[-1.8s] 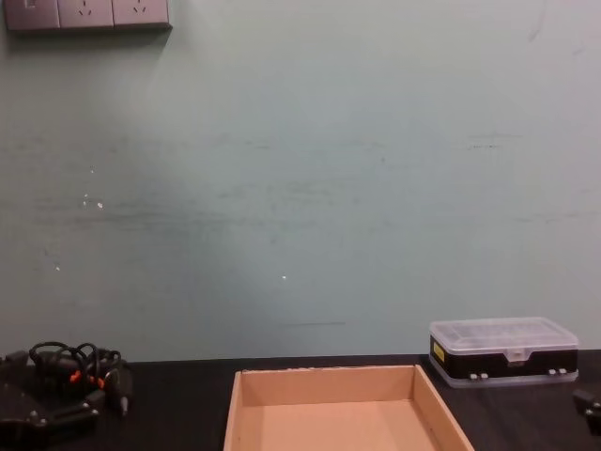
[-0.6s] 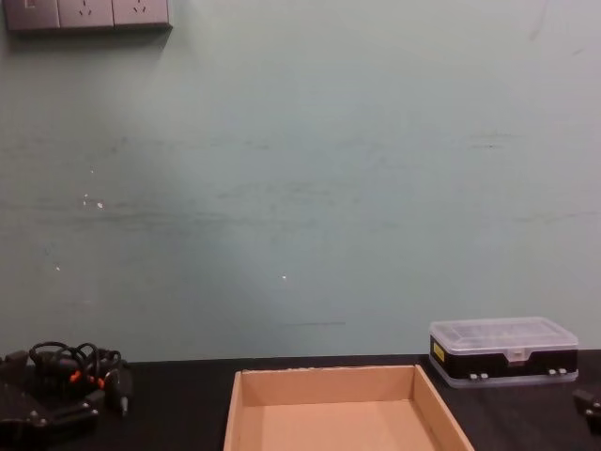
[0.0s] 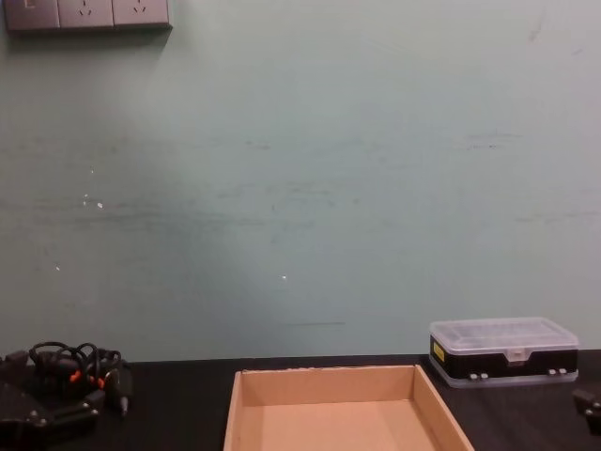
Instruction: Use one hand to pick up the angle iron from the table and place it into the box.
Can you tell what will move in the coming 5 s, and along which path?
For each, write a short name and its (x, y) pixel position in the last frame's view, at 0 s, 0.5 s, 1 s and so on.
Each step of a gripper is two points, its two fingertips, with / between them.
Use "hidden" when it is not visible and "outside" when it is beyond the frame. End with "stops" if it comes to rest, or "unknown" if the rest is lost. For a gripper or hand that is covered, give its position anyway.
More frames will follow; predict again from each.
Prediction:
robot's right gripper: (580, 401)/outside (584, 390)/outside (574, 356)/outside outside/(574, 419) outside outside outside outside outside outside outside

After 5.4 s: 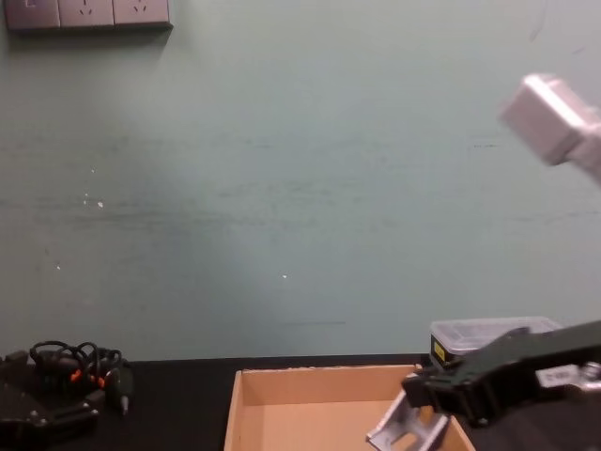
silver angle iron bracket: (410, 421) (397, 412) (409, 422) (416, 433) (424, 442) stops
robot's right gripper: (410, 391)/(415, 386) (394, 382)/(399, 378) (408, 397)/(413, 393) (411, 408)/(416, 404) (395, 406)/(421, 385) (388, 389)/(436, 345) outside/(467, 443) outside outside outside outside

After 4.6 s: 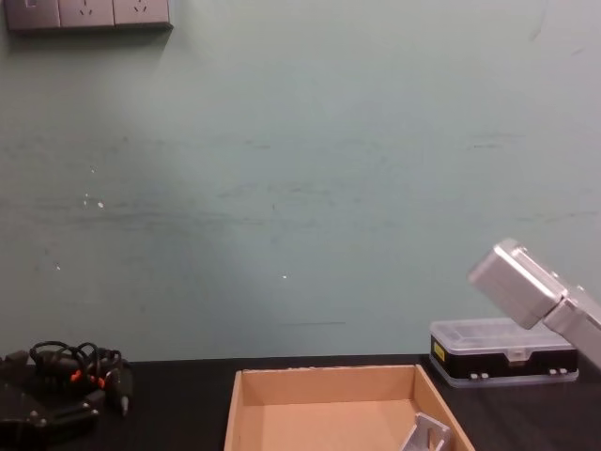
silver angle iron bracket: hidden hidden hidden hidden (396, 449) (383, 384) (353, 402) (337, 431) (334, 444) (333, 446) hidden
robot's right gripper: outside outside outside outside outside/(393, 445) (361, 374)/(384, 354) (327, 403)/(350, 385) (313, 436)/(336, 417) (310, 445)/(347, 413) (322, 401)/(373, 358) (313, 442)/(362, 378)

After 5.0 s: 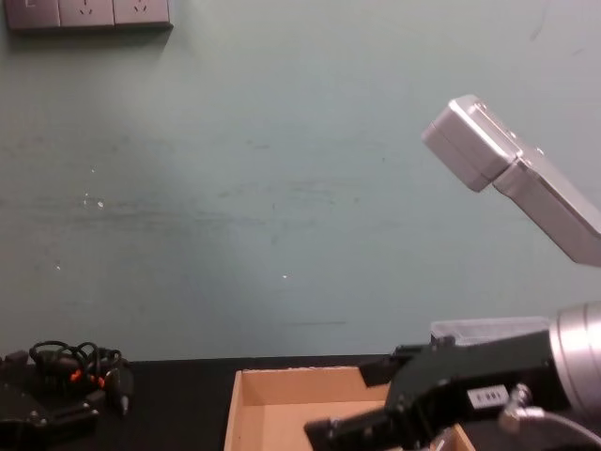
silver angle iron bracket: hidden hidden hidden hidden hidden hidden hidden hidden hidden (371, 346) (373, 372)
robot's right gripper: (313, 442)/(362, 378) outside outside outside outside outside outside outside (356, 329)/(363, 324) (369, 323)/(375, 319) (370, 352)/(376, 348)

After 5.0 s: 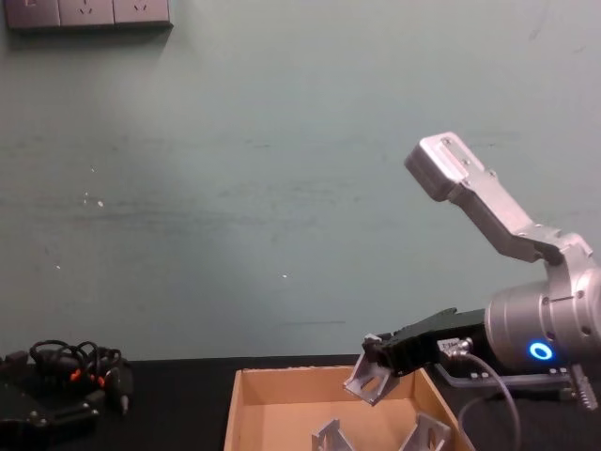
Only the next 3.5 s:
silver angle iron bracket: (373, 372) (370, 397) (375, 416) (377, 426) stops
robot's right gripper: (370, 352)/(376, 348) (365, 377)/(370, 373) (367, 394)/(375, 389) (360, 381)/(391, 361) (396, 359)/(452, 318) (487, 383)/(549, 340) (511, 397)/(573, 356) (508, 396)/(571, 355)

